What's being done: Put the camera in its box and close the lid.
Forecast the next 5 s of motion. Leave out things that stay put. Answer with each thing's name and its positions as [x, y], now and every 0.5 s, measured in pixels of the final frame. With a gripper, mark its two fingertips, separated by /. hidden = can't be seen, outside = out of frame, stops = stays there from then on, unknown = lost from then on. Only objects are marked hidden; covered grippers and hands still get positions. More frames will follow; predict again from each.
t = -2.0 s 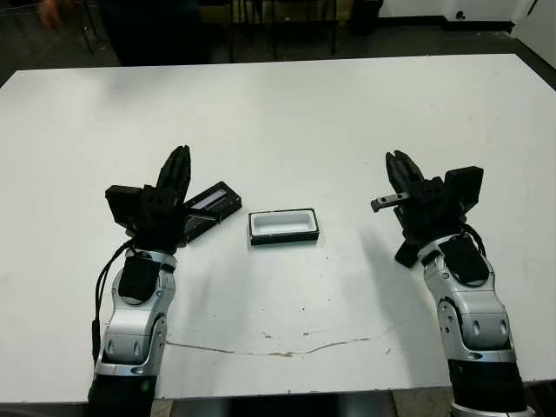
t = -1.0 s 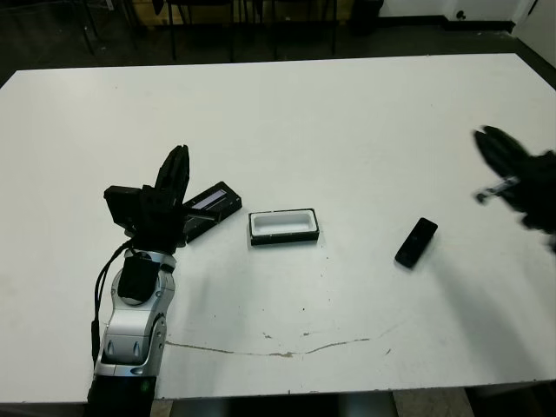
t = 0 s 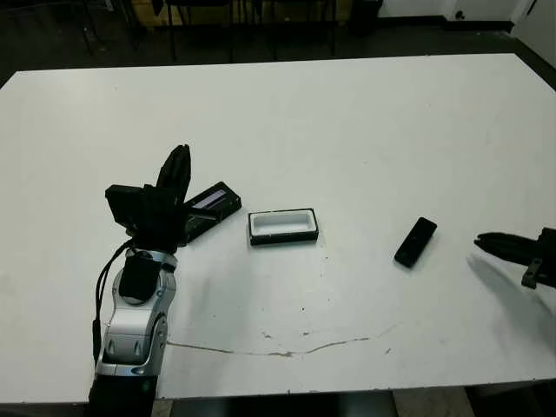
small black camera: [415, 242] [415, 242] [412, 241] [401, 238] [393, 237] stops
right gripper: [473, 242]/[478, 235] [453, 247]/[456, 241] [429, 240]/[432, 234] [405, 230]/[409, 224] [391, 222]/[395, 215] [399, 204]/[406, 198] [426, 168]/[440, 163] [403, 193]/[441, 180] [376, 215]/[435, 201] [366, 244]/[424, 223] [374, 244]/[418, 231]

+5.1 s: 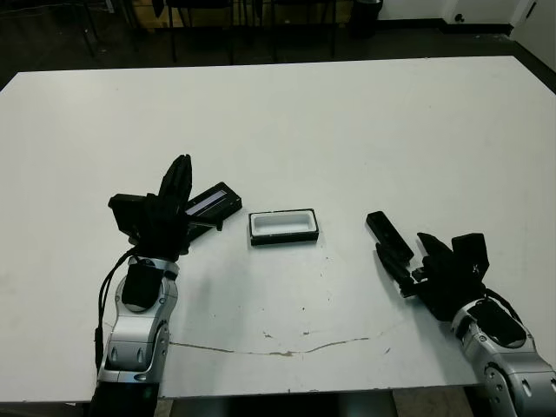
small black camera: [390, 237] [398, 235] [421, 188] [391, 141] [331, 130] [318, 158] [305, 186] [294, 209] [294, 214] [294, 218] [288, 220]
left gripper: [182, 155]/[189, 154] [181, 155]/[188, 154] [181, 155]/[188, 154] [175, 153]/[182, 152] [168, 151]/[175, 150] [169, 152]/[176, 151] [170, 152]/[177, 151] [171, 152]/[178, 151] [172, 153]/[179, 153] stops
right gripper: [376, 243]/[417, 233] [390, 243]/[417, 238] [411, 199]/[436, 194] [388, 154]/[406, 143] [337, 144]/[344, 126] [326, 170]/[330, 151] [315, 196]/[317, 176] [305, 218]/[305, 196] [305, 222]/[304, 201] [305, 227]/[304, 206] [299, 228]/[298, 207]

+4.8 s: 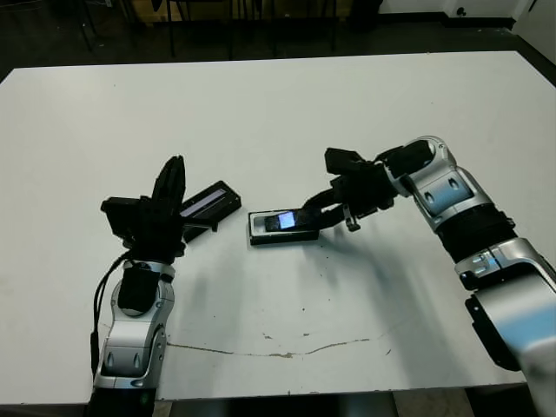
small black camera: [293, 220] [281, 221] stops
left gripper: [174, 156]/[181, 155] [174, 157]/[181, 156] [174, 157]/[181, 156] [175, 157]/[182, 156] [170, 156]/[176, 155] [161, 123]/[179, 135] [186, 142]/[215, 168] [181, 164]/[216, 185] [183, 176]/[216, 201] [185, 187]/[215, 218] [184, 200]/[213, 228]
right gripper: [303, 228]/[302, 208] [293, 228]/[291, 207] [292, 229]/[288, 207] [319, 202]/[311, 155] [340, 152]/[375, 109] [385, 162]/[411, 142] [397, 157]/[404, 152] stops

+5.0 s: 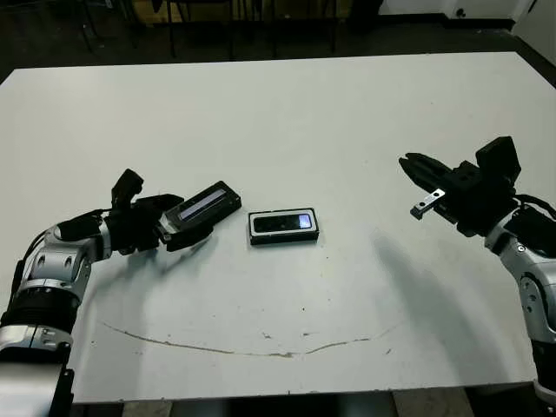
black box lid with stripe: [203, 211] [203, 204] [209, 206] [210, 175] [239, 172] [269, 201] [275, 213] [275, 215] [275, 215] [277, 216] [285, 218]
left gripper: [184, 200]/[213, 228] [185, 200]/[205, 223] [190, 205]/[207, 227] [190, 177]/[208, 197] [217, 169]/[231, 192] [246, 191]/[257, 216] [252, 205]/[263, 229] [252, 211]/[263, 235] [253, 213]/[264, 237] [255, 215]/[265, 238] [263, 216]/[269, 241]
right gripper: [399, 159]/[406, 154] [398, 160]/[405, 155] [398, 161]/[405, 156] [398, 164]/[405, 158] [398, 167]/[405, 162] [398, 169]/[405, 164] stops

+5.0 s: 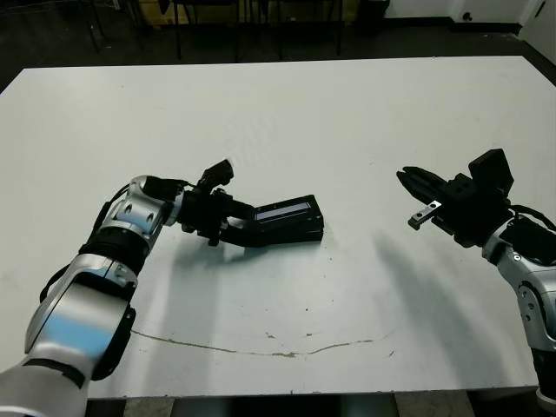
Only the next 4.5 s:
left gripper: [263, 216]/[269, 241] [268, 215]/[273, 243] [269, 215]/[272, 245] [229, 197]/[242, 232] [188, 179]/[211, 219] [208, 180]/[228, 210] [244, 185]/[258, 202] [280, 191]/[287, 194] [230, 155]/[236, 156] [187, 127]/[193, 129]

